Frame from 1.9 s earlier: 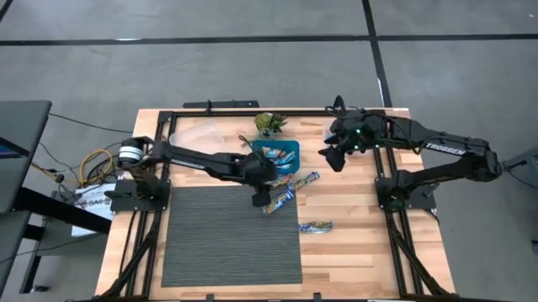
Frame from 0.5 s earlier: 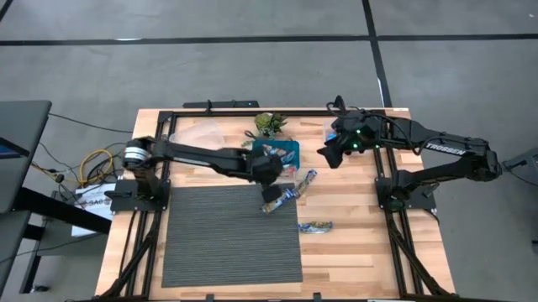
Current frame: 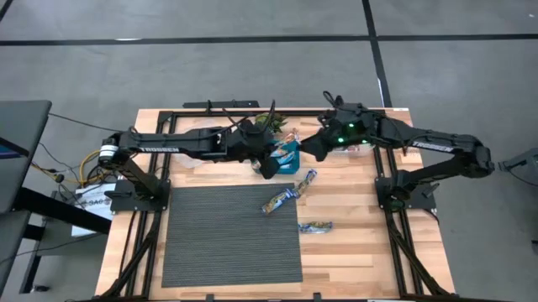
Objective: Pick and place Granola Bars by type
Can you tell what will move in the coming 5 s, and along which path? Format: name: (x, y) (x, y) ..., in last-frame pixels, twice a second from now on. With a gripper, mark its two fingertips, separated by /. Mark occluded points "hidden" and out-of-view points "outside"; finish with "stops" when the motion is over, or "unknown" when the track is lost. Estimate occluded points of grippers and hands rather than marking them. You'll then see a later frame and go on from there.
red granola bar: (287, 140) (283, 138) (281, 138) (281, 139) (292, 152) (328, 148) (351, 145) (351, 146) hidden hidden hidden
robot's left gripper: (277, 146)/(277, 147) (279, 150)/(279, 151) (280, 149)/(280, 149) (279, 148)/(280, 149) (275, 145)/(281, 154) (274, 152)/(279, 161) (273, 152)/(279, 161) (272, 159)/(277, 168) (271, 190)/(274, 199) (272, 196)/(275, 204) (269, 198)/(273, 205)
robot's right gripper: (297, 148)/(301, 143) (279, 147)/(283, 143) (281, 143)/(281, 143) (281, 144)/(281, 144) (290, 156)/(290, 156) (344, 136)/(344, 136) (359, 124)/(362, 123) (339, 130)/(348, 124) (331, 150)/(338, 142) (328, 157)/(334, 149) (327, 156)/(333, 149)

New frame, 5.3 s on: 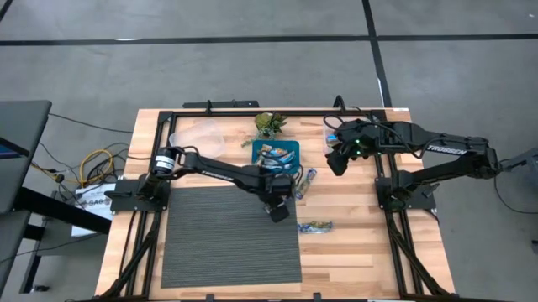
blue granola bar: (279, 200) (274, 190) (240, 173) (206, 156) (192, 150) stops
blue granola bar: (315, 226) (315, 226) (315, 226) (315, 226) (315, 226) (315, 226) (315, 226) (315, 226) (305, 221) (270, 191) (264, 173)
robot's left gripper: (277, 201)/(277, 202) (272, 189)/(272, 189) (236, 160)/(236, 160) (197, 142)/(197, 142) (188, 139)/(196, 143) (217, 128)/(225, 133) (236, 136)/(240, 144) (239, 147)/(240, 155) (238, 147)/(240, 155) (239, 145)/(242, 152) (249, 144)/(252, 150)
robot's right gripper: (326, 156)/(332, 148) (326, 155)/(331, 148) (325, 155)/(330, 148) (321, 152)/(325, 145) (322, 155)/(326, 147) (327, 196)/(327, 186) (321, 224)/(321, 215) (325, 233)/(325, 223) (317, 230)/(317, 229) (267, 197)/(267, 197) (251, 164)/(251, 163)

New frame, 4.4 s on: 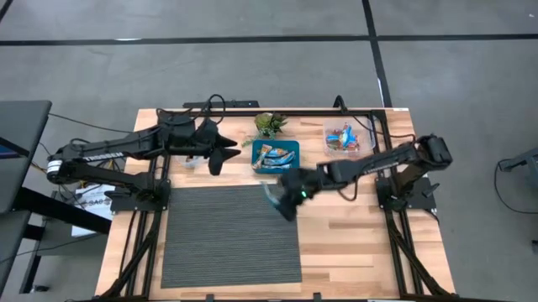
blue granola bar: (271, 195) (265, 177) (260, 158) (256, 148) (256, 148) (256, 148) (241, 143) (208, 130) hidden (203, 145) hidden
robot's left gripper: (238, 144)/(240, 152) (248, 143)/(251, 149) (255, 145)/(258, 151) (254, 143)/(257, 148) (251, 143)/(254, 148) (252, 145)/(253, 145) (247, 142)/(247, 142) (204, 131)/(204, 131) (183, 122)/(187, 123) (195, 125)/(205, 129) (235, 135)/(238, 142)
robot's right gripper: (278, 210)/(278, 208) (252, 167)/(252, 166) (249, 161)/(249, 160) (248, 163)/(248, 162) (248, 164)/(248, 164) (249, 165)/(249, 164) (255, 168)/(257, 165) (266, 180)/(270, 174) (274, 184)/(278, 179) (296, 186)/(299, 179) (308, 184)/(315, 181)

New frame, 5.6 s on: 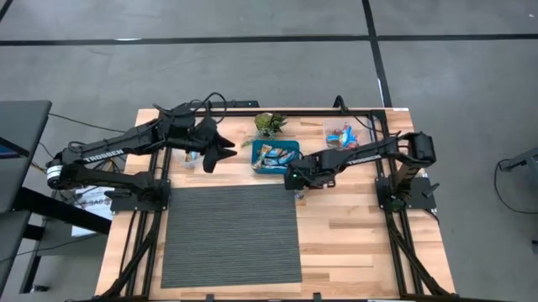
blue granola bar: (306, 184) (303, 185) (288, 172) (274, 160) (267, 146) (260, 135) (252, 139) (241, 141) (225, 141) (212, 141) (211, 140)
robot's left gripper: (235, 145)/(237, 152) (234, 149)/(235, 157) (234, 148)/(236, 155) (234, 142)/(236, 148) (251, 136)/(252, 139) (260, 133)/(261, 136) (261, 134)/(262, 134) (228, 133)/(228, 133) (186, 126)/(187, 126) (185, 124)/(195, 128) (192, 124)/(199, 131)
robot's right gripper: (301, 187)/(309, 187) (296, 191)/(303, 191) (292, 193)/(292, 193) (278, 173)/(278, 173) (262, 147)/(262, 147) (258, 145)/(258, 145) (259, 146)/(259, 144) (285, 166)/(290, 160) (297, 168)/(301, 160) (300, 165)/(304, 157) (310, 176)/(313, 170)

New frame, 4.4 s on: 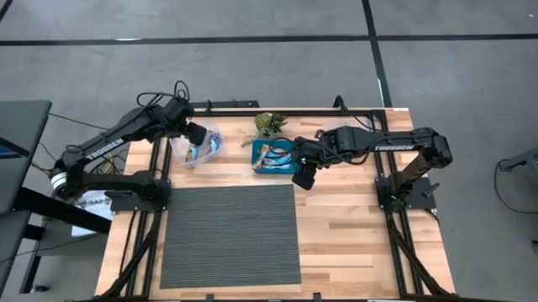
robot's left gripper: (185, 124)/(194, 128) (191, 121)/(199, 127) (181, 134)/(185, 138) (188, 143)/(190, 151) (195, 161)/(192, 173) (199, 161)/(196, 173) (204, 160)/(202, 171) (207, 167)/(205, 178) (210, 172)/(207, 183) stops
robot's right gripper: (300, 166)/(304, 158) (307, 175)/(310, 167) (317, 174)/(320, 171) (314, 184)/(315, 178) (325, 205)/(321, 198) (332, 197)/(328, 189) (337, 204)/(332, 195) (339, 203)/(334, 195) (341, 202)/(335, 194) (347, 206)/(342, 197) (350, 204)/(345, 195)

